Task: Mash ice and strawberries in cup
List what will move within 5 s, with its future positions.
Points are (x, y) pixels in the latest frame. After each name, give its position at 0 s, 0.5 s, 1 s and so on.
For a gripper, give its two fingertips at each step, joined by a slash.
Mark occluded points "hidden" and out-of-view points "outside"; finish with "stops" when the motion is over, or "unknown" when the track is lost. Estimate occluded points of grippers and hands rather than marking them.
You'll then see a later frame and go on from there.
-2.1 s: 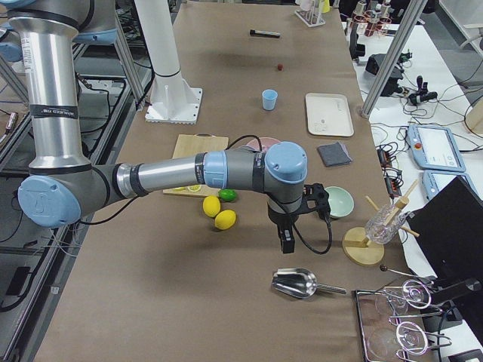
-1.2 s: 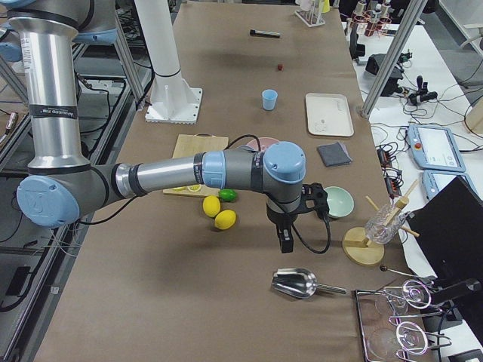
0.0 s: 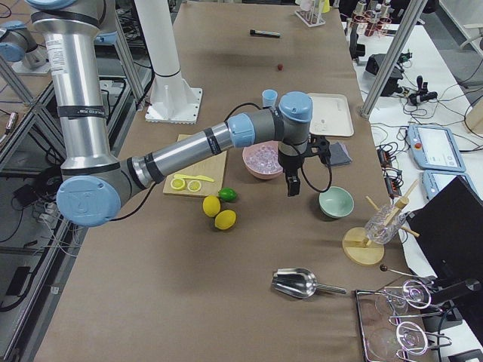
clear ice cube: (265, 163) (265, 163) (265, 163) (265, 163) (265, 163) (264, 163) (265, 154) (268, 136) (269, 118) (269, 100) (269, 90)
robot's right gripper: (286, 173)/(291, 195) (284, 155)/(288, 172) (271, 147)/(277, 162) (263, 154)/(269, 166) (262, 160)/(267, 170) (262, 162)/(265, 168) (263, 158)/(264, 161) (268, 138)/(270, 141) (269, 109)/(270, 113) (269, 91)/(269, 94) (270, 89)/(270, 92)

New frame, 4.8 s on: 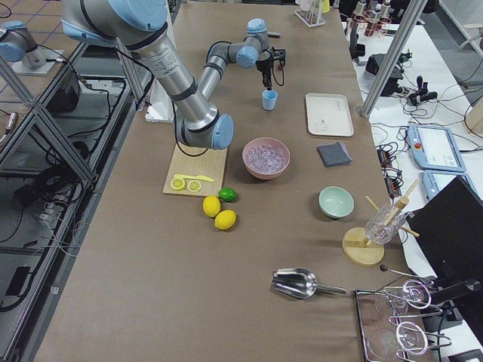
robot's right gripper: (270, 87)/(270, 91) (270, 90)/(270, 94) (271, 85)/(271, 96) (270, 104)/(272, 118) (265, 136)/(270, 149) (258, 153)/(263, 166) (261, 156)/(266, 168) (269, 152)/(272, 162) (279, 150)/(277, 161) (287, 153)/(282, 166) (287, 156)/(283, 167)

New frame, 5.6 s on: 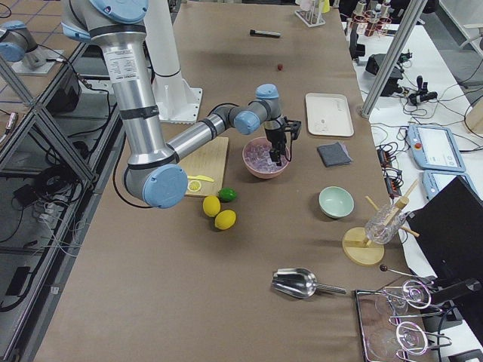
clear ice cube: (275, 167) (275, 167) (275, 167) (275, 163) (275, 147) (273, 119) (272, 96) (274, 89) (273, 92) hidden hidden
robot's right gripper: (284, 156)/(280, 166) (280, 159)/(277, 168) (278, 164)/(276, 170) (278, 162)/(276, 165) (278, 148)/(277, 151) (275, 116)/(274, 119) (274, 91)/(273, 94) (276, 86)/(275, 89) (274, 89)/(273, 92) (271, 85)/(268, 97) (274, 98)/(272, 109)

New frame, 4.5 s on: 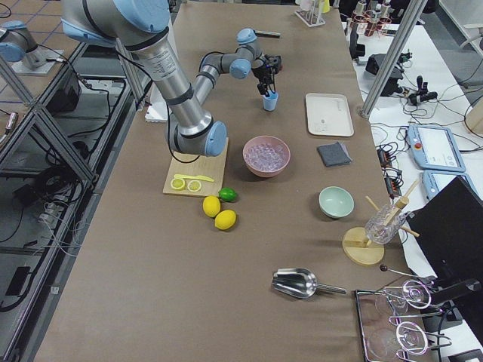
clear ice cube: (276, 155) (276, 155) (276, 155) (276, 155) (276, 155) (276, 154) (275, 153) (275, 140) (272, 119) (268, 97) hidden
robot's right gripper: (271, 85)/(268, 97) (274, 99)/(272, 110) (278, 125)/(281, 135) (279, 140)/(285, 149) (274, 146)/(279, 155) (272, 152)/(275, 158) (272, 152)/(274, 156) (274, 138)/(276, 142) (272, 115)/(272, 120) (269, 93)/(269, 97) (267, 91)/(267, 95)

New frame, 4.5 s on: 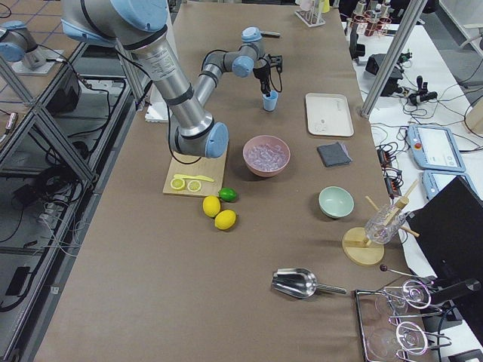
red strawberry: hidden hidden hidden hidden hidden hidden (280, 67) (281, 68) (281, 68) (284, 67) (289, 62)
robot's left gripper: outside outside outside outside (280, 14)/(279, 20) (279, 42)/(279, 49) (278, 60)/(278, 67) (281, 65)/(279, 72) (283, 66)/(282, 71) (285, 65)/(284, 68) (291, 61)/(290, 64)
robot's right gripper: (269, 93)/(269, 97) (267, 91)/(267, 95) (268, 90)/(268, 96) (268, 95)/(269, 107) (275, 121)/(279, 135) (284, 144)/(291, 160) (286, 152)/(294, 169) (285, 155)/(293, 173) stops

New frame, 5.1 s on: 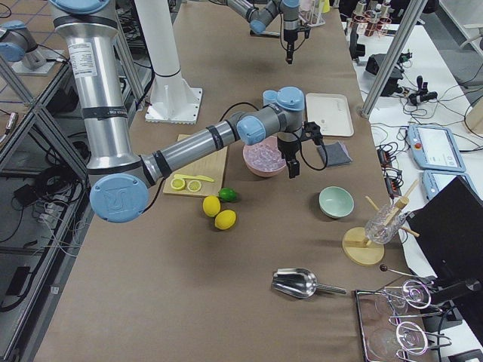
red strawberry: (290, 62) (282, 73) (275, 84) (269, 93) hidden hidden hidden hidden hidden hidden hidden
robot's left gripper: (291, 60)/(290, 63) (284, 67)/(284, 70) (271, 85)/(271, 88) (271, 93)/(271, 95) (271, 87)/(271, 93) (280, 65)/(282, 71) (287, 40)/(287, 47) (288, 31)/(288, 37) (286, 26)/(285, 32) (281, 28)/(280, 34) (278, 31)/(277, 36)
robot's right gripper: (285, 159)/(292, 177) (285, 160)/(292, 178) (285, 159)/(293, 177) (285, 158)/(293, 176) (286, 159)/(293, 177) (288, 165)/(296, 184) (294, 192)/(302, 214) (295, 222)/(304, 247) (293, 227)/(301, 253) stops

